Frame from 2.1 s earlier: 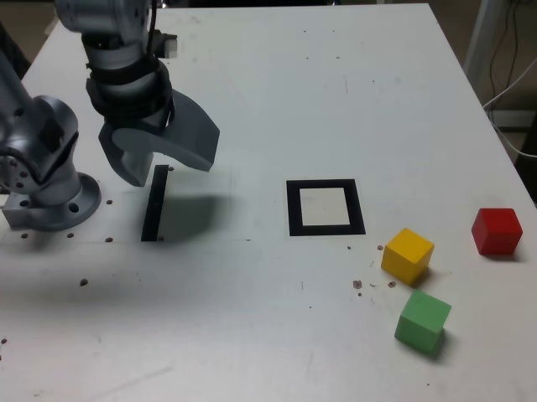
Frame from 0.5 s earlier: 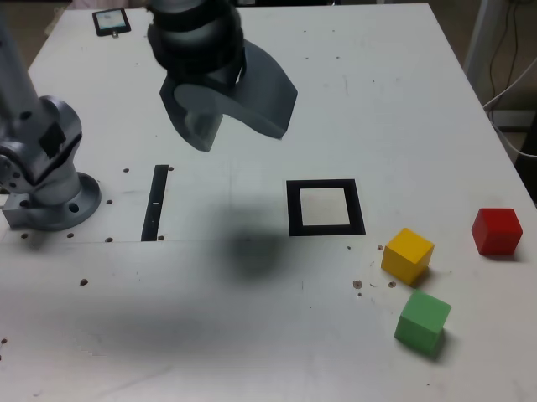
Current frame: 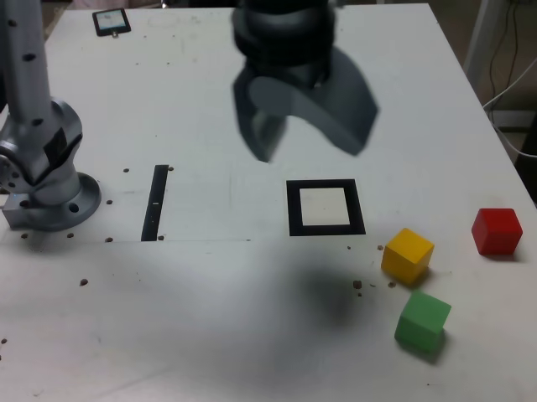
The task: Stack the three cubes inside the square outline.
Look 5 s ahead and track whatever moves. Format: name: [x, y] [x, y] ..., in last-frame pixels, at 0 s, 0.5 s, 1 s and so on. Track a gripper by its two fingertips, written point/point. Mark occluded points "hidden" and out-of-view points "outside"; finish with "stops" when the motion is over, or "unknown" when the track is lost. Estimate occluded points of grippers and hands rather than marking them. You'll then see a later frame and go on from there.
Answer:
red cube: [497, 231] [497, 231] [497, 231] [497, 231] [497, 231] [497, 232] [498, 233] [456, 203] [413, 173] [371, 142] [306, 139]
gripper: [364, 171]/[277, 147] [479, 182]/[383, 165] outside/[446, 169] outside/[459, 197] outside/[464, 226] outside/[473, 230] [534, 258]/[479, 248] [496, 250]/[468, 245] [464, 210]/[444, 206] [391, 160]/[372, 159] [314, 154]/[295, 152]

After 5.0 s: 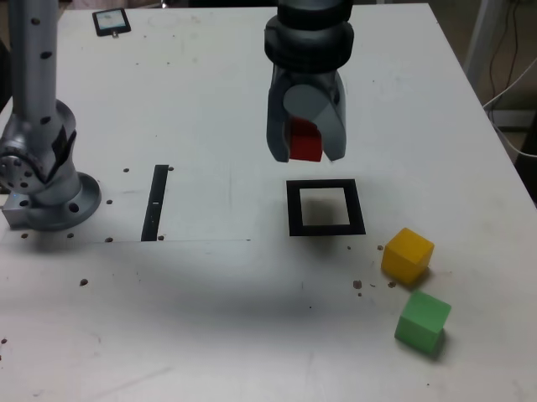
red cube: [306, 139] [314, 178] [320, 192] [321, 190] [320, 192] [322, 197] stops
gripper: [314, 154]/[295, 152] [321, 192]/[304, 189] [328, 208]/[310, 206] [333, 206]/[311, 205] [332, 211]/[308, 208] [378, 211]/[304, 203] [385, 192]/[308, 184] [436, 200]/[356, 161] [442, 275]/[373, 220] [443, 287]/[381, 238] [440, 287]/[382, 242]

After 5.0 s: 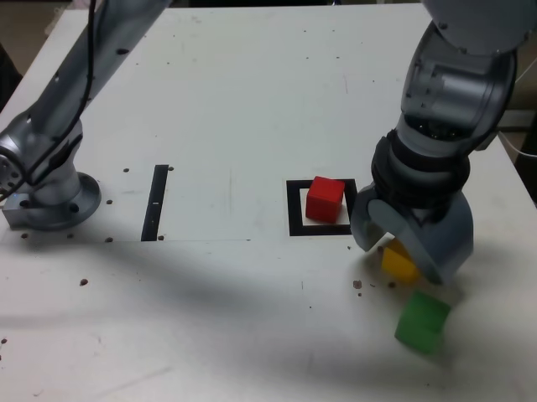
yellow cube: [408, 255] [401, 255] [393, 243] [375, 196] [330, 159] [328, 171] [327, 175] stops
gripper: [440, 287]/[382, 242] [409, 281]/[375, 254] [397, 267]/[378, 253] [381, 203]/[361, 191] [337, 176]/[317, 168] [335, 187]/[315, 179] [366, 202]/[310, 181] [376, 202]/[303, 174] [377, 192]/[297, 160] [450, 220]/[354, 183] [464, 280]/[368, 236]

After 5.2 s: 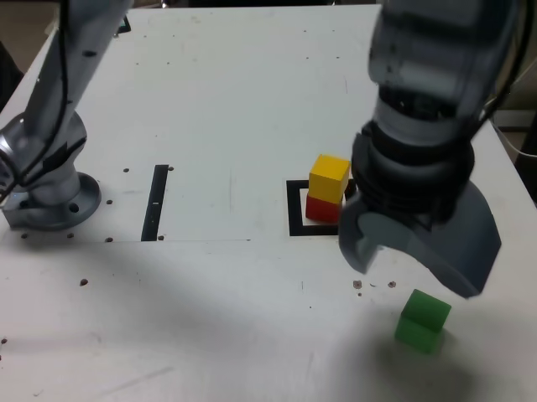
green cube: [423, 322] [423, 322] [423, 322] [419, 321] [405, 288] [324, 153] [321, 113] [328, 142] [328, 148] [330, 152] [331, 155]
gripper: [470, 300]/[376, 254] [461, 322]/[378, 279] [449, 338]/[396, 311] [424, 322]/[403, 312] [402, 290]/[395, 286] [324, 153]/[316, 150] [320, 110]/[311, 107] [331, 142]/[320, 139] [335, 150]/[320, 145] [390, 167]/[317, 145] [387, 150]/[307, 130]

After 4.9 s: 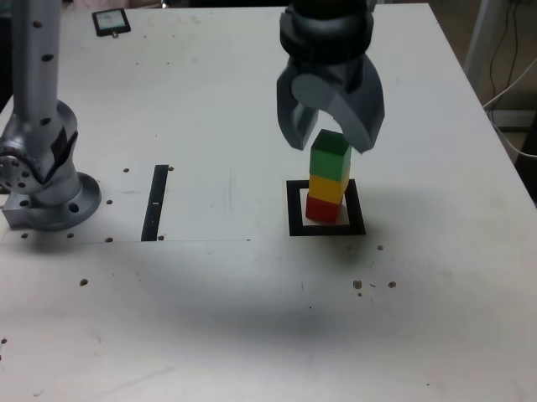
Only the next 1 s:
gripper: [389, 159]/[309, 137] [345, 107]/[260, 90] [245, 121]/[168, 111]

